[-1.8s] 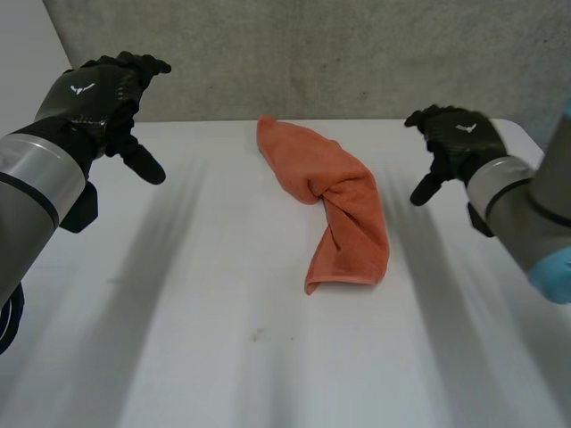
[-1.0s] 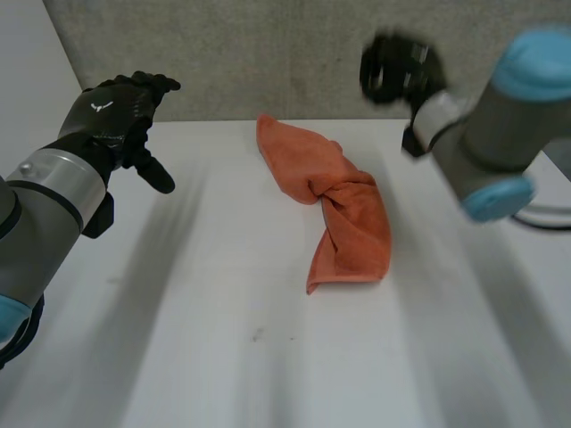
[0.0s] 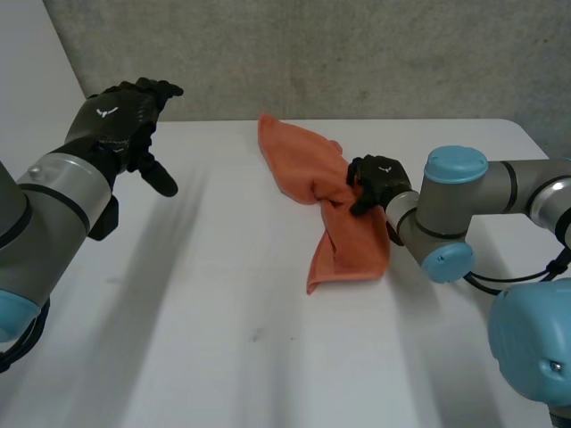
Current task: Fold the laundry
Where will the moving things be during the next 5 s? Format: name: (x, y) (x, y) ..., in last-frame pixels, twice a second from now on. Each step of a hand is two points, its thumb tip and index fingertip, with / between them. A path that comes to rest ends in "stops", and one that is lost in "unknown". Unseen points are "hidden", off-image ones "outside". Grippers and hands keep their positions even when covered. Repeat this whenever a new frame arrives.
orange towel: (330, 198) (357, 85) (369, 143) (343, 273) (336, 299) (335, 299) (332, 265) (314, 245) (294, 262) (297, 275) (294, 273)
left robot hand: (172, 191)/(181, 91) (176, 191)/(183, 93) (273, 296)/(273, 210) (293, 262)/(300, 237) (243, 256)/(248, 199) (214, 277)/(219, 195) (256, 263)/(262, 219) (252, 228)/(261, 205) (193, 206)/(202, 174) (187, 233)/(190, 189) (183, 252)/(186, 180)
right robot hand: (355, 210)/(350, 181) outside (377, 16)/(368, 9) (382, 19)/(365, 9) (372, 253)/(352, 200) (333, 299)/(323, 272) (329, 182)/(321, 166) (378, 116)/(370, 103) (428, 174)/(420, 153) (385, 272)/(367, 227) (367, 340)/(341, 289)

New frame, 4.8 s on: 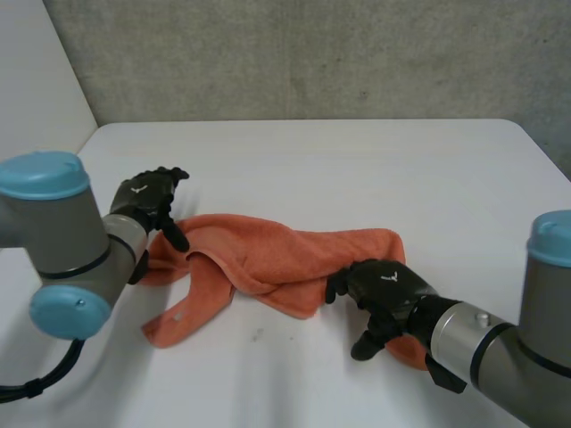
orange towel: (294, 275) (294, 271) (294, 268) (298, 266) (306, 266) (310, 265) (334, 259) (368, 254) (367, 247) (355, 185) (339, 72)
left robot hand: (185, 247)/(186, 176) (180, 259)/(184, 187) (176, 271)/(182, 199) (173, 278)/(180, 206) (172, 280)/(179, 208) (172, 283)/(180, 211) (177, 281)/(186, 216) (192, 278)/(203, 228) (190, 251)/(203, 217) (156, 170)/(164, 150) (117, 72)/(120, 57)
right robot hand: (357, 354)/(329, 300) (382, 319)/(359, 274) (408, 283)/(388, 249) (431, 267)/(415, 236) (453, 284)/(437, 245) (475, 292)/(453, 251) (494, 225)/(475, 197) (504, 156)/(495, 141) (512, 177)/(506, 162) (533, 184)/(530, 170) outside

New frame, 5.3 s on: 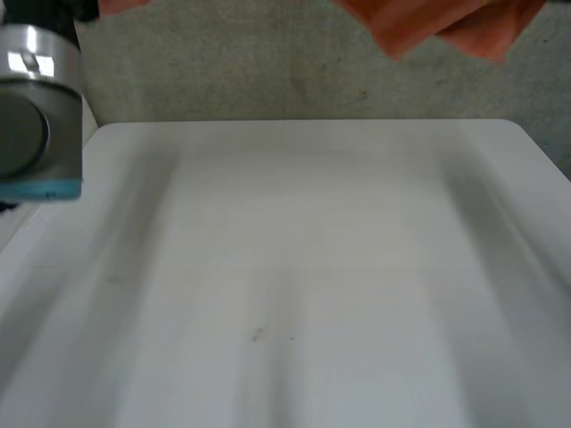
orange towel: (330, 4) (329, 134) (327, 237) (314, 243) (310, 244) (299, 239) (299, 242) (310, 255) (308, 259) stops
left robot hand: (93, 13)/(94, 2) (141, 152)/(147, 135) (178, 261)/(189, 239) (160, 256)/(170, 215) (160, 236)/(167, 200) (136, 208)/(144, 184) (119, 191)/(127, 176) (131, 204)/(138, 190) (148, 220)/(153, 208) stops
right robot hand: outside outside (486, 168)/(483, 156) (477, 187)/(473, 173) (472, 199)/(466, 184) (480, 189)/(472, 174) (496, 174)/(487, 159) (500, 177)/(490, 145) (472, 237)/(458, 179) (443, 294)/(426, 248) (426, 295)/(409, 258)

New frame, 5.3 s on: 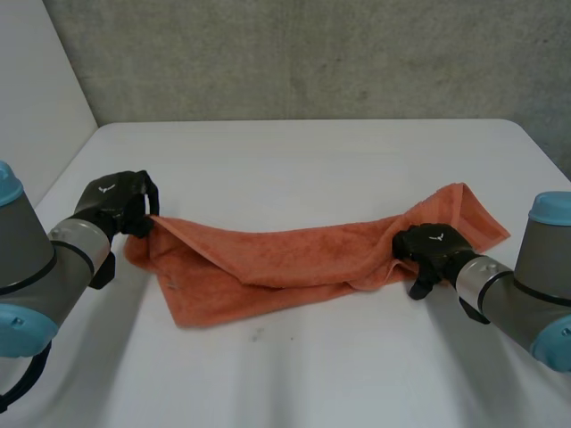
orange towel: (308, 259) (306, 258) (294, 177) (282, 96) (274, 51) (283, 152) (290, 231) (291, 229) (294, 209) (294, 85) (281, 178)
left robot hand: (149, 226)/(155, 214) (149, 226)/(155, 214) (116, 154)/(121, 139) (82, 81)/(86, 64) (64, 46)/(68, 27) (108, 159)/(115, 141) (142, 248)/(151, 230) (126, 226)/(136, 208) (100, 191)/(112, 172) outside (110, 216)/(120, 195)
right robot hand: (415, 294)/(398, 255) (408, 266)/(397, 247) (434, 183)/(426, 161) (461, 100)/(454, 76) (476, 57)/(471, 31) (446, 172)/(438, 152) (425, 259)/(415, 242) (466, 223)/(454, 204) (528, 185)/(512, 166) outside (451, 204)/(440, 182)

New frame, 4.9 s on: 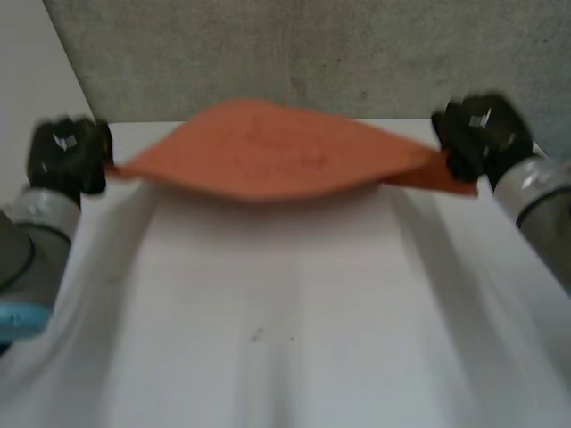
orange towel: (281, 153) (282, 217) (284, 216) (289, 215) (304, 222) (335, 227) (399, 165) (416, 169) (417, 173) (367, 204) (304, 236)
left robot hand: (100, 185)/(109, 162) (123, 273)/(131, 244) (112, 281)/(119, 245) (76, 247)/(85, 227) (41, 182)/(52, 163) (83, 139)/(90, 127) (125, 106)/(128, 58) (233, 203)/(238, 132) (280, 221)/(288, 167) (161, 152)/(171, 129) (149, 250)/(163, 229)
right robot hand: (455, 169)/(443, 145) (454, 258)/(445, 242) (470, 256)/(463, 240) (492, 228)/(484, 211) (518, 180)/(507, 163) (502, 138)/(489, 126) (519, 7)/(503, 0) outside outside (490, 109)/(479, 82) (430, 259)/(415, 242)

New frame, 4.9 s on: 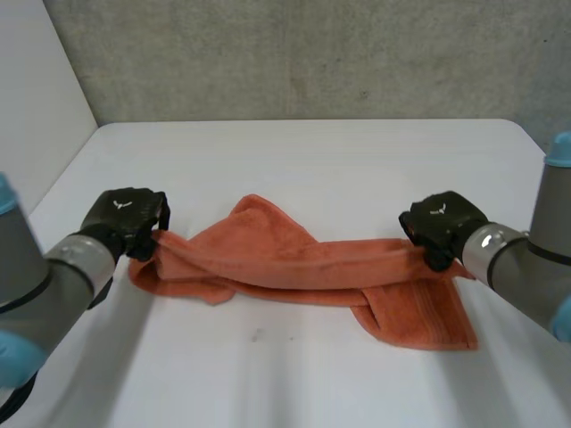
orange towel: (303, 269) (308, 62) (259, 234) (260, 234) (262, 235) (263, 235) (263, 235) (256, 233) (262, 250) (265, 262) (260, 258)
left robot hand: (149, 250)/(163, 229) outside (144, 284)/(156, 259) (141, 273)/(159, 245) (139, 262)/(162, 231) (137, 252)/(164, 220) (138, 249)/(162, 223) (53, 267)/(77, 227) (56, 265)/(72, 233) (77, 256)/(86, 224) (86, 246)/(93, 189)
right robot hand: (430, 259)/(415, 242) outside (399, 277)/(387, 260) (412, 275)/(402, 259) (426, 273)/(417, 257) (437, 271)/(428, 256) (437, 270)/(429, 256) (457, 283)/(446, 267) (443, 244)/(430, 226) (432, 220)/(417, 196) (443, 241)/(423, 202)

